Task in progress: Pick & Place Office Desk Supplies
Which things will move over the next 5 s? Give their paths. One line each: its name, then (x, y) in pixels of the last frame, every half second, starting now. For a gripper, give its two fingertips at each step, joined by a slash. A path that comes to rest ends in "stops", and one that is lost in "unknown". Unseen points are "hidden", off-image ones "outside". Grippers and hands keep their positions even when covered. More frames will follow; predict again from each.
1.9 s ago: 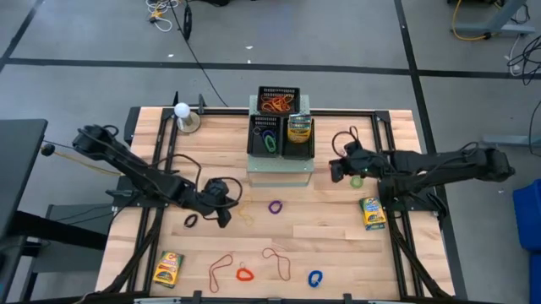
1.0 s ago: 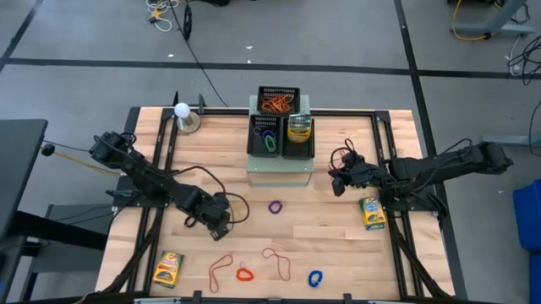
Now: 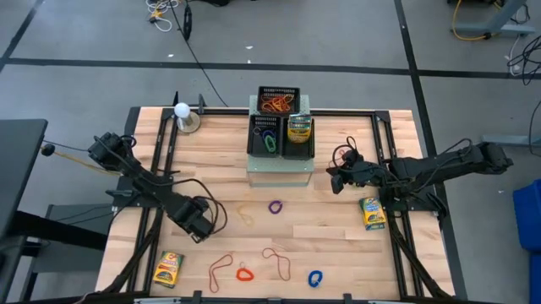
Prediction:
robot's left gripper: (187, 221)/(191, 226) (183, 217)/(186, 221) (180, 217)/(183, 222) (190, 220)/(191, 221) (191, 210)/(192, 219) (206, 201)/(206, 202) (211, 209)/(211, 210) (197, 203)/(197, 209) (196, 206)/(196, 212) (208, 200)/(208, 201) (236, 139)/(236, 140)

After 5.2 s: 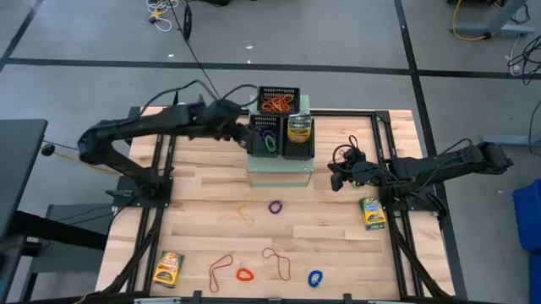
robot's left gripper: (247, 132)/(248, 132) (260, 133)/(261, 133) (259, 135)/(261, 136) (255, 136)/(259, 138) (245, 127)/(249, 130) (252, 154)/(252, 154) (249, 159)/(250, 159) (246, 171)/(246, 172) (239, 162)/(239, 162) stops
robot's right gripper: (328, 166)/(328, 165) (328, 165)/(328, 165) (328, 165)/(328, 165) (328, 164)/(329, 164) (328, 164)/(329, 164) (329, 163)/(329, 163) (328, 165)/(328, 165) (326, 170)/(327, 170) (345, 173)/(346, 173) (351, 171)/(353, 171) (349, 156)/(357, 159)

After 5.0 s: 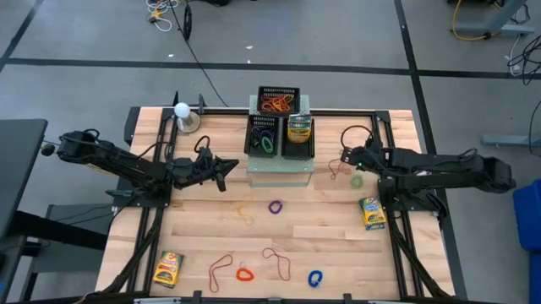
orange rubber band: (346, 168) (346, 168) (346, 168) (346, 168) (346, 168) (346, 168) (346, 168) (346, 168) (342, 139) (339, 110) (302, 85)
robot's right gripper: (349, 156)/(357, 159) (346, 162)/(354, 165) (345, 167)/(353, 169) (340, 162)/(350, 165) (342, 164)/(352, 165) (345, 164)/(349, 164) (345, 163)/(348, 164) (346, 163)/(348, 163) (350, 161)/(351, 161) (345, 115)/(345, 115) (299, 80)/(299, 80)

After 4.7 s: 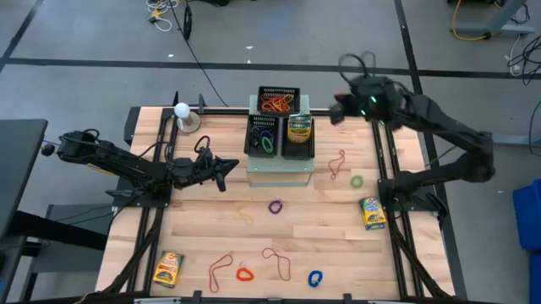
orange rubber band: (337, 98) (288, 84) (277, 101) stops
robot's left gripper: (239, 161)/(239, 162) (239, 161)/(239, 162) (239, 161)/(239, 162) (239, 161)/(239, 162) (239, 161)/(239, 162) (239, 161)/(239, 162) (239, 161)/(239, 161) (237, 145)/(237, 145) (248, 138)/(248, 139) (235, 188)/(235, 189) (219, 245)/(220, 252)
robot's right gripper: (335, 97)/(335, 97) (284, 86)/(284, 86) (276, 98)/(278, 95) (287, 90)/(291, 86) (297, 97)/(297, 96) (322, 118)/(323, 118) (322, 147)/(323, 146) (330, 146)/(330, 146) stops

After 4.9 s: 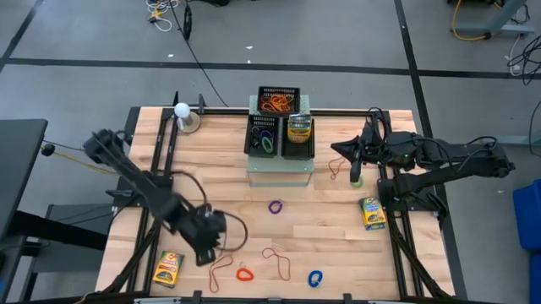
long red rubber band: (219, 271) (219, 271) (219, 271) (221, 268) (223, 240) (231, 166) (248, 116) (268, 102) (273, 102) stops
robot's left gripper: (220, 237)/(220, 243) (214, 266)/(218, 274) (208, 268)/(214, 275) (212, 271)/(212, 272) (215, 243)/(215, 243) (230, 163)/(230, 163) (247, 81)/(247, 81) (272, 80)/(272, 80) (278, 86)/(278, 86) (280, 92)/(280, 92) (272, 93)/(274, 96)
robot's right gripper: (331, 146)/(331, 145) (331, 146)/(332, 145) (332, 146)/(332, 146) (333, 143)/(333, 142) (334, 140)/(334, 139) (336, 132)/(337, 132) (337, 127)/(338, 127) stops

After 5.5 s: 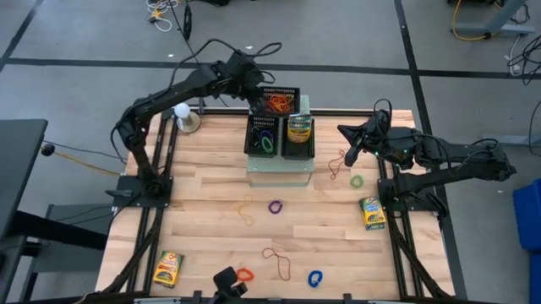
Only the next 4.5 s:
yellow rubber band: (245, 210) (245, 210) (245, 210) (245, 210) (245, 210) (245, 210) (245, 210) (242, 209) (230, 194) (227, 125)
robot's left gripper: (259, 91)/(264, 97) (261, 121)/(261, 122) (244, 167)/(244, 167) (240, 180)/(240, 180) (242, 176)/(242, 176) (243, 203)/(243, 203) (237, 204)/(242, 208) (234, 207)/(237, 209) (223, 196)/(223, 196) (219, 125)/(219, 125)
robot's right gripper: (338, 127)/(338, 126) (338, 128)/(338, 128) (338, 127)/(339, 127) (318, 166)/(318, 166) (313, 192)/(313, 191) (314, 203)/(314, 203) (314, 199)/(314, 199) (314, 198)/(314, 198) (314, 189)/(315, 189) (315, 177)/(315, 177)

